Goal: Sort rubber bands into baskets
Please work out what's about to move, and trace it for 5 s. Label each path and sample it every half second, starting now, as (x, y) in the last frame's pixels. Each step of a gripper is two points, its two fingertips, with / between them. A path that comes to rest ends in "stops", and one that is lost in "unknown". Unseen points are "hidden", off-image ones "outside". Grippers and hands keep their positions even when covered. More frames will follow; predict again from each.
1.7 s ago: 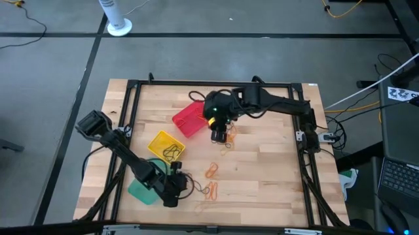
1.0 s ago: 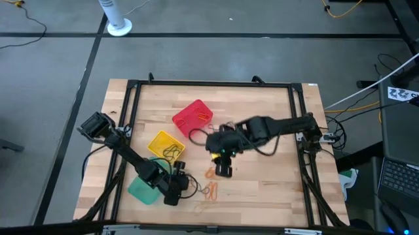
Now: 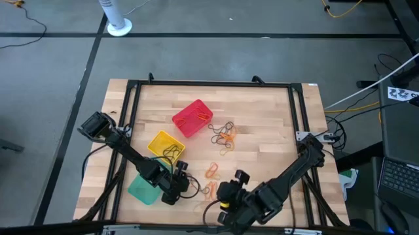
orange rubber band: (192, 185) (193, 185) hidden hidden hidden (192, 120) (192, 122) (191, 123) stops
robot's left gripper: (189, 182)/(187, 188) (189, 183)/(187, 189) (189, 190)/(189, 190) (190, 178)/(190, 178) (191, 132)/(191, 133) (190, 114)/(191, 116) (190, 115)/(192, 121) (189, 120)/(191, 126) (189, 121)/(191, 126) (188, 122)/(189, 128) (182, 130)/(183, 135)
robot's right gripper: (218, 198)/(221, 189) (217, 200)/(220, 192) (216, 201)/(220, 193) (219, 195)/(223, 187) (207, 186)/(208, 179) (209, 183)/(209, 176) (209, 183)/(208, 176) (210, 185)/(209, 178) (212, 187)/(211, 180) (212, 184)/(212, 182) (203, 167)/(203, 167)

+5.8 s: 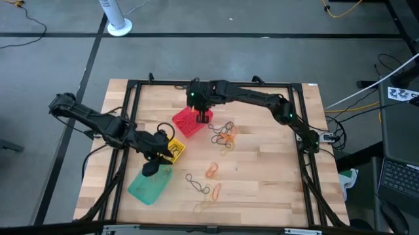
black rubber band: (197, 184) (197, 184) (197, 184) (197, 184) (197, 184) (195, 184) (184, 175) (172, 155) (166, 143) (168, 147) (169, 149)
robot's left gripper: (173, 158)/(172, 164) (185, 164)/(183, 170) (192, 171)/(190, 177) (192, 179)/(189, 185) (192, 180)/(190, 184) (189, 182)/(188, 182) (182, 175)/(182, 175) (168, 147)/(168, 147) (164, 137)/(164, 137) (165, 140)/(165, 140) (165, 140)/(165, 144)
robot's right gripper: (197, 107)/(197, 106) (196, 110)/(197, 104) (213, 119)/(213, 113) (214, 134)/(214, 127) (216, 158)/(217, 150) (220, 179)/(221, 171) (211, 196)/(213, 187) (203, 195)/(203, 188) (203, 197)/(201, 189) (205, 202)/(202, 196) (204, 203)/(201, 196)

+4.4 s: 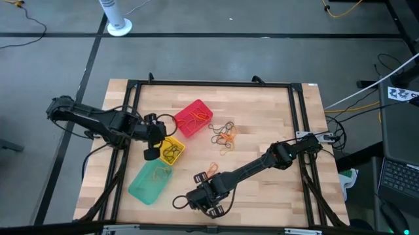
yellow rubber band: hidden hidden hidden hidden hidden hidden hidden hidden (160, 185) (153, 179) (155, 179)
robot's left gripper: (165, 139)/(165, 139) (165, 140)/(165, 142) (165, 139)/(166, 145) (165, 139)/(166, 145) (165, 139)/(166, 146) (165, 141)/(165, 147) (161, 151)/(161, 157) (154, 153)/(154, 159) (155, 159)/(153, 164) stops
robot's right gripper: (205, 202)/(202, 195) (204, 203)/(201, 196) (205, 204)/(201, 197) (209, 208)/(205, 202) (211, 205)/(207, 199) (209, 202)/(208, 200) (206, 201)/(206, 201) (188, 192)/(188, 192) (158, 184)/(158, 184) (152, 174)/(152, 174) (155, 177)/(155, 171)

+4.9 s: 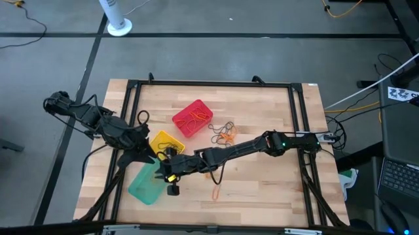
orange rubber band: (211, 170) (211, 170) hidden hidden hidden hidden hidden hidden hidden (195, 119) (195, 119)
robot's left gripper: (156, 158)/(154, 163) (161, 157)/(159, 162) (167, 161)/(166, 167) (168, 163)/(167, 168) (168, 163)/(167, 168) (168, 163)/(167, 168) (168, 163)/(167, 168) (170, 160)/(170, 166) (178, 154)/(178, 159) (195, 160)/(194, 167) (203, 169)/(203, 175)
robot's right gripper: (155, 176)/(155, 172) (176, 176)/(175, 170) (214, 171)/(213, 166) (213, 174)/(211, 170) (216, 174)/(214, 170) (214, 172)/(214, 172) (202, 160)/(202, 159) (194, 124)/(194, 124) (194, 117)/(193, 113) (207, 115)/(207, 108) (215, 125)/(217, 117)

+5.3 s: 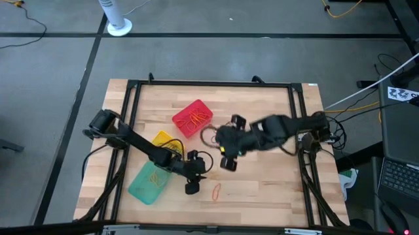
yellow rubber band: (212, 172) (212, 172) (211, 172) (201, 176) (169, 177) (149, 178) (150, 181) (152, 184) hidden hidden hidden
orange rubber band: (216, 192) (216, 192) (216, 192) hidden hidden hidden hidden hidden hidden (194, 122) (195, 121)
robot's left gripper: (206, 172)/(206, 178) (208, 172)/(209, 178) (207, 175)/(207, 175) (197, 178)/(197, 178) (160, 181)/(160, 181) (144, 173)/(144, 177) (147, 172)/(145, 180) (148, 174)/(147, 181) (153, 179)/(151, 187) (158, 177)/(158, 184) (164, 168)/(165, 175)
robot's right gripper: (217, 147)/(219, 139) (219, 173)/(222, 165) (213, 188)/(216, 179) (214, 200)/(215, 191) (214, 200)/(213, 192) (217, 194)/(214, 187) (220, 188)/(218, 182) (221, 189)/(220, 187) (209, 174)/(209, 174) (192, 129)/(192, 129) (195, 111)/(195, 111)

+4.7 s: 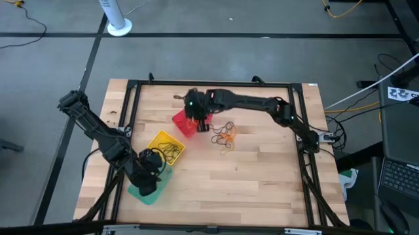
black rubber band: (221, 128) (221, 128) (221, 128) (221, 128) (221, 128) (221, 128) (221, 128) (219, 126) hidden (174, 144) (172, 145)
robot's left gripper: (160, 174)/(161, 181) (166, 165)/(168, 172) (172, 160)/(175, 166) (174, 157)/(177, 163) (175, 157)/(177, 162) (175, 157)/(177, 162) (175, 157)/(177, 162) (174, 156)/(176, 162) (170, 151)/(172, 157) (167, 148)/(167, 154) (167, 148)/(167, 155)
robot's right gripper: (193, 117)/(193, 117) (195, 112)/(195, 110) (213, 111)/(213, 105) (228, 115)/(228, 110) (231, 122)/(231, 118) (231, 125)/(231, 120) (231, 125)/(230, 124) (227, 120)/(227, 120) (215, 121)/(215, 121) (181, 138)/(181, 138) (166, 129)/(166, 129)

